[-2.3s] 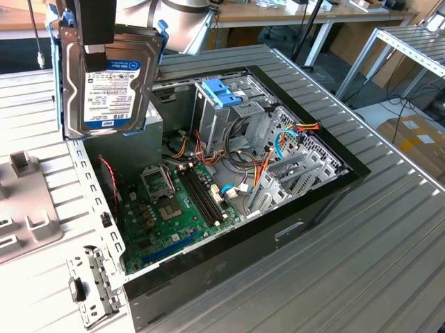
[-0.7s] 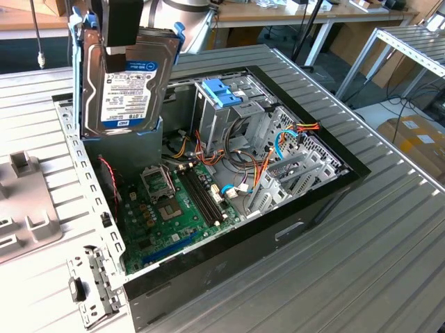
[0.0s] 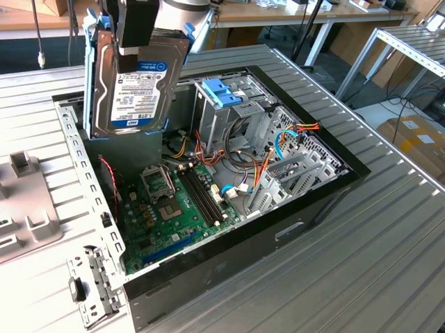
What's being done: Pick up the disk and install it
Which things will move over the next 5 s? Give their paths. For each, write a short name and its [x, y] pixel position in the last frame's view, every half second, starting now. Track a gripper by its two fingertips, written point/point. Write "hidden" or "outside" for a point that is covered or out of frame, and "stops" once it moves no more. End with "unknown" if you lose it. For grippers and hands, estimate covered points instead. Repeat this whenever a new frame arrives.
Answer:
hard disk in blue caddy: [136, 80] [142, 80] [147, 81] [153, 81] [159, 81] [163, 81] [168, 81] [173, 81] [179, 81] [184, 81] [190, 81]
gripper: [125, 61]/[133, 75] [132, 61]/[140, 75] [138, 61]/[146, 75] [144, 61]/[153, 75] [149, 62]/[158, 75] [155, 62]/[164, 75] [159, 62]/[168, 75] [164, 62]/[174, 75] [171, 62]/[181, 75] [177, 62]/[186, 75] [183, 62]/[192, 75]

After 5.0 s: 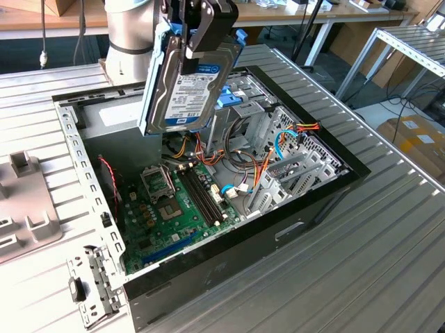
hard disk in blue caddy: [190, 81] [194, 82] [199, 82] [205, 82] [211, 82] [216, 82] [221, 82] [227, 82] [232, 82] [237, 83] [242, 83]
gripper: [183, 62]/[192, 75] [188, 62]/[198, 75] [193, 62]/[202, 75] [200, 62]/[210, 75] [205, 62]/[215, 75] [210, 62]/[220, 75] [214, 62]/[225, 75] [220, 62]/[230, 74] [227, 62]/[237, 74] [232, 62]/[242, 74] [237, 63]/[247, 75]

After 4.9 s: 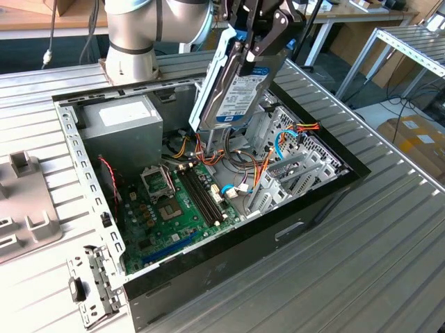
hard disk in blue caddy: [241, 83] [246, 83] [251, 83] [261, 83] [268, 83] [273, 83] [280, 85] [286, 89] [292, 96] [301, 106] [310, 116]
gripper: [236, 63]/[246, 75] [241, 63]/[252, 75] [246, 63]/[256, 75] [259, 64]/[270, 75] [266, 64]/[277, 75] [270, 64]/[281, 75] [277, 65]/[288, 77] [282, 70]/[293, 81] [291, 78]/[303, 90] [301, 86]/[313, 99] [311, 95]/[324, 108]

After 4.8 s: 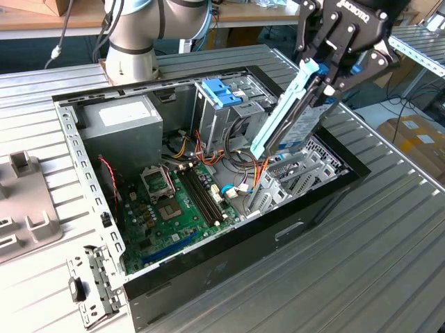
hard disk in blue caddy: [307, 112] [316, 122] [323, 128] [329, 133] [334, 132] [339, 131] [342, 128] [347, 123] [353, 115] [358, 111] [361, 112]
gripper: [307, 92]/[320, 105] [316, 100]/[329, 113] [320, 103]/[334, 117] [326, 108]/[341, 122] [333, 109]/[347, 123] [337, 107]/[351, 121] [342, 103]/[356, 116] [346, 96]/[361, 110] [351, 90]/[366, 104] [354, 88]/[369, 101] [358, 87]/[373, 101]

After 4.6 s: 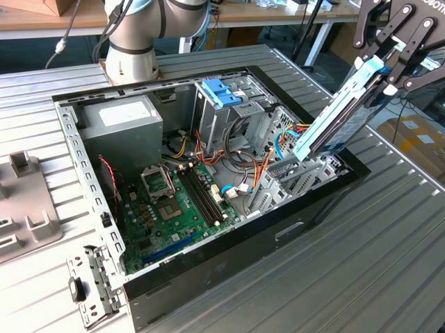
hard disk in blue caddy: [359, 111] [361, 112] [363, 113] [365, 113] [365, 115] [364, 116] [363, 117] [362, 118] [359, 119] stops
gripper: [355, 87]/[370, 101] [358, 88]/[373, 101] [362, 89]/[376, 102] [366, 91]/[380, 103] [365, 93]/[379, 105] [364, 95]/[377, 107] [363, 95]/[376, 108] [361, 96]/[375, 109] [358, 98]/[371, 111] [354, 101]/[367, 114] [349, 104]/[363, 117]

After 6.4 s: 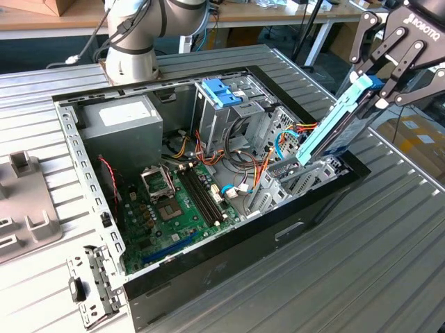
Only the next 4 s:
hard disk in blue caddy: [351, 119] [345, 121] [338, 123] [332, 125] [328, 126] [326, 127] [325, 128] stops
gripper: [349, 98]/[363, 112] [341, 101]/[355, 115] [335, 103]/[349, 117] [329, 105]/[343, 120] [325, 107]/[338, 122] [323, 106]/[336, 120] [321, 108]/[335, 121] stops

